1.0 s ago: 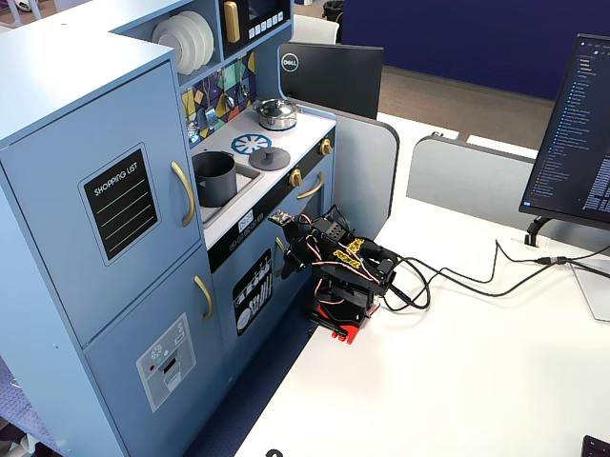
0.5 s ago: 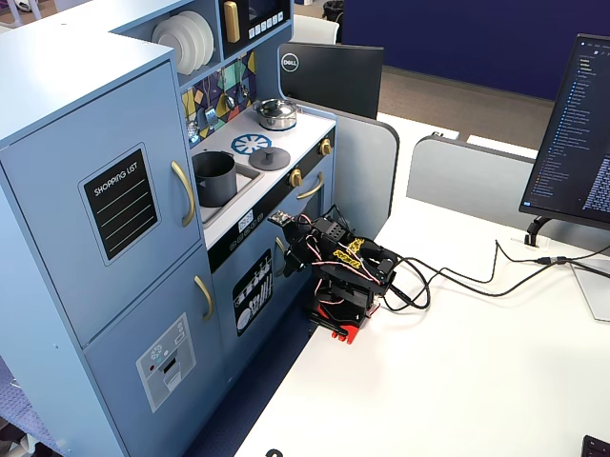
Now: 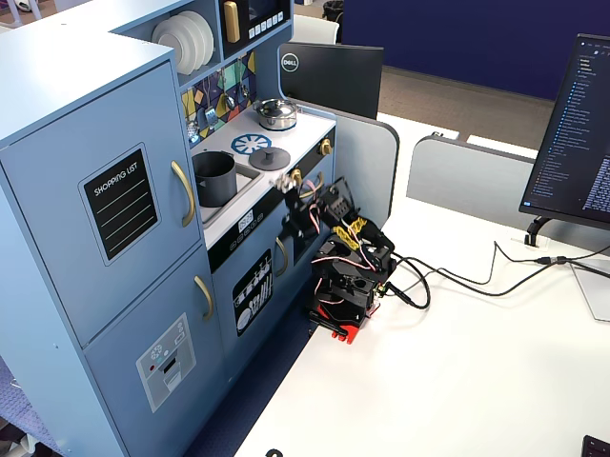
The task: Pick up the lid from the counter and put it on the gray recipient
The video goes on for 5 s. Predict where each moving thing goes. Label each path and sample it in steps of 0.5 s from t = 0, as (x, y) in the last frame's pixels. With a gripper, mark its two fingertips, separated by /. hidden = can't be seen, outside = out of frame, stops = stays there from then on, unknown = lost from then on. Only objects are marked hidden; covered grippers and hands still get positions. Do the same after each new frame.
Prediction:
gray round lid: (270, 158) (270, 158) (270, 158) (270, 158) (270, 158) (273, 155) (265, 143) (233, 132) (222, 147) (212, 159) (212, 162)
black robot gripper: (285, 245)/(277, 239) (284, 192)/(278, 179) (273, 166)/(271, 156) (260, 160)/(264, 152) (259, 159)/(265, 151) (265, 153)/(269, 149) (258, 142)/(262, 138) (227, 132)/(229, 128) (215, 147)/(217, 141) (204, 159)/(208, 153) (202, 165)/(207, 157)

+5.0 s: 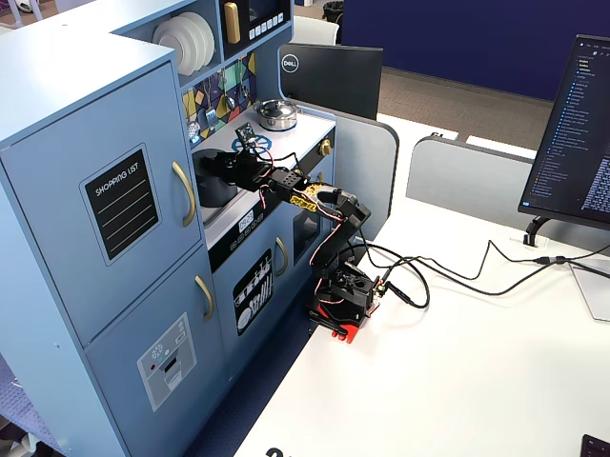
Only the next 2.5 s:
black robot gripper: (202, 165)/(207, 157) (204, 166)/(210, 157) (224, 183)/(229, 174) (256, 211)/(257, 202) (276, 262)/(274, 257) (285, 279)/(282, 275)

